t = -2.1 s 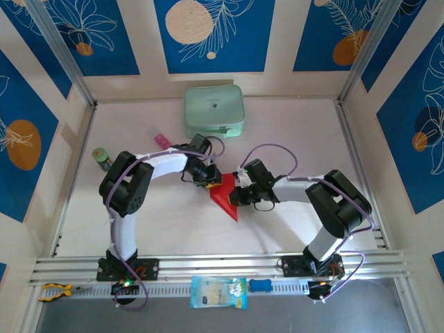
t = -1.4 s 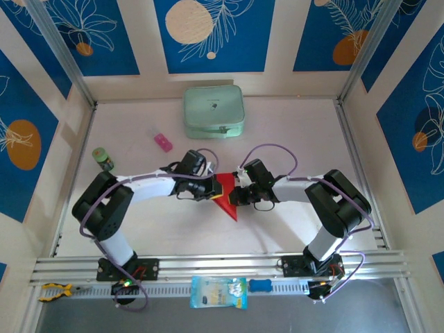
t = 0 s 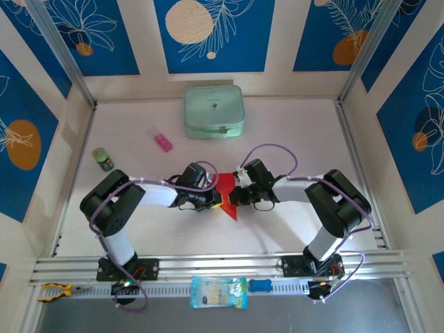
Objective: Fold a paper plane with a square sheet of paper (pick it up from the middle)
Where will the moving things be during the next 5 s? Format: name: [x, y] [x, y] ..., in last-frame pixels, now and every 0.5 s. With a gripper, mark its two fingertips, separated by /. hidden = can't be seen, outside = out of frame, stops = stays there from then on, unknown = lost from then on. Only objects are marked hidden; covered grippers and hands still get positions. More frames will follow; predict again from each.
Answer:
robot's right gripper: [231, 200]/[231, 200] [231, 192]/[236, 192] [225, 207]/[226, 207] [226, 210]/[226, 210] [229, 215]/[229, 215] [227, 212]/[228, 212] [229, 217]/[230, 217] [234, 221]/[235, 221] [233, 209]/[234, 209] [232, 213]/[232, 213] [232, 213]/[232, 213]

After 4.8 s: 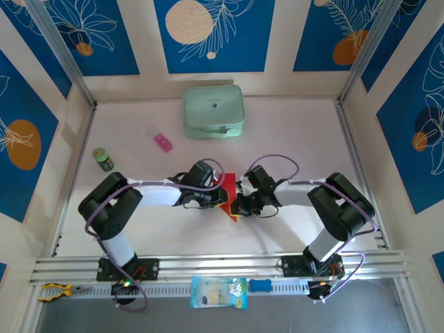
robot's left gripper: [226, 202]/[228, 201] [223, 202]/[224, 202] [213, 194]/[215, 194] [208, 189]/[210, 188] [218, 198]/[219, 197] stops
robot's right gripper: [232, 213]/[232, 213] [232, 213]/[232, 213] [232, 213]/[232, 213] [232, 213]/[232, 213] [232, 213]/[233, 213] [231, 211]/[231, 211] [224, 207]/[224, 207] [224, 202]/[224, 203] [229, 211]/[229, 211] [241, 217]/[241, 217] [235, 216]/[236, 216]

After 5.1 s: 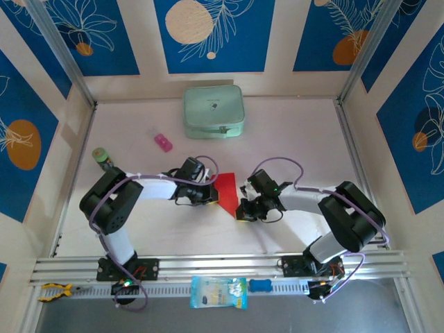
robot's left gripper: [217, 200]/[217, 200] [215, 202]/[215, 201] [210, 201]/[214, 200] [198, 197]/[205, 195] [201, 201]/[208, 197] [204, 198]/[211, 194] stops
robot's right gripper: [237, 218]/[238, 218] [247, 210]/[252, 211] [241, 201]/[252, 204] [231, 198]/[240, 199] [231, 198]/[236, 198] [233, 196]/[235, 196] stops

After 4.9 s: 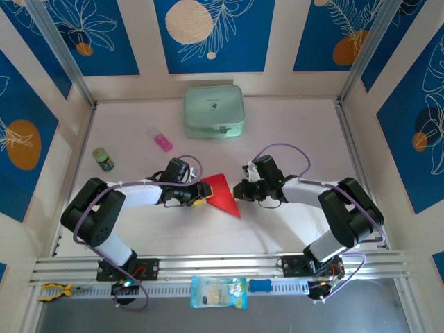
robot's left gripper: [203, 199]/[211, 194] [205, 196]/[213, 192] [210, 192]/[215, 189] [213, 189]/[215, 187] [213, 189]/[215, 187] [214, 188]/[216, 186] stops
robot's right gripper: [234, 194]/[235, 194] [234, 193]/[235, 194] [235, 194]/[237, 195] [234, 192]/[243, 192] [225, 211]/[233, 203] [229, 210]/[235, 202] [229, 207]/[235, 201] stops

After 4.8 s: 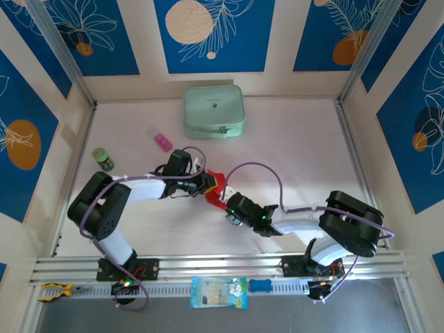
robot's left gripper: [215, 186]/[217, 185] [215, 186]/[216, 185] [214, 187]/[217, 184] [207, 182]/[215, 176] [207, 182]/[213, 177] [207, 185]/[209, 184] [212, 190]/[214, 189] [220, 188]/[221, 187] stops

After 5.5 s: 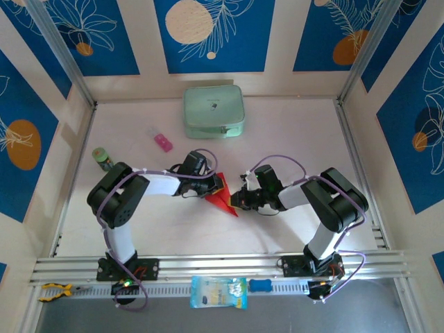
robot's right gripper: [229, 203]/[229, 204] [229, 203]/[229, 204] [228, 203]/[229, 204] [231, 207]/[232, 208] [232, 209]/[234, 210] [235, 213]/[236, 213] [236, 214]/[236, 214] [238, 216]/[238, 216] [239, 218]/[239, 218] [240, 220]/[241, 220] [242, 223]/[242, 223]

